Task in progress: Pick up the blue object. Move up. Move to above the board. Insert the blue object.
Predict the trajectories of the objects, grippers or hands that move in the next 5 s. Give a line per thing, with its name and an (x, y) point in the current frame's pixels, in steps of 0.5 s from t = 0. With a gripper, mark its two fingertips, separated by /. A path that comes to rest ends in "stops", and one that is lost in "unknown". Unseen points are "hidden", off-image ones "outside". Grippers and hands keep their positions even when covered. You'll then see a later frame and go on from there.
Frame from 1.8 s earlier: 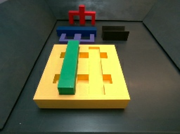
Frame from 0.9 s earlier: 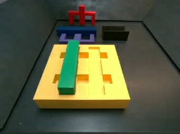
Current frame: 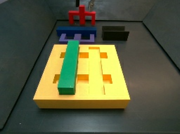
robot gripper: (77, 7)/(90, 11) (79, 11)/(88, 16) (81, 16)/(84, 23) (78, 21)/(79, 28) (76, 24)/(74, 32) (75, 25)/(73, 33) (75, 27)/(73, 34) (76, 28)/(74, 35) (75, 28)/(73, 36) (75, 29)/(74, 35) (75, 30)/(75, 34)

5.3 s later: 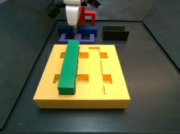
blue rectangular bar: (78, 31) (76, 30) (76, 22) (74, 7) hidden hidden hidden hidden hidden hidden hidden
robot gripper: (76, 30)/(75, 33) (74, 29)/(74, 33) (74, 21)/(73, 24) (72, 6)/(71, 10) outside outside outside outside outside outside outside

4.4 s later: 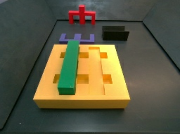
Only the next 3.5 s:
blue rectangular bar: hidden hidden hidden (95, 40) (97, 51) (97, 59) (96, 64) (96, 67)
robot gripper: outside outside outside (86, 40)/(105, 40) (88, 51)/(106, 51) (88, 59)/(105, 59) (87, 64)/(104, 64) (88, 66)/(103, 67)

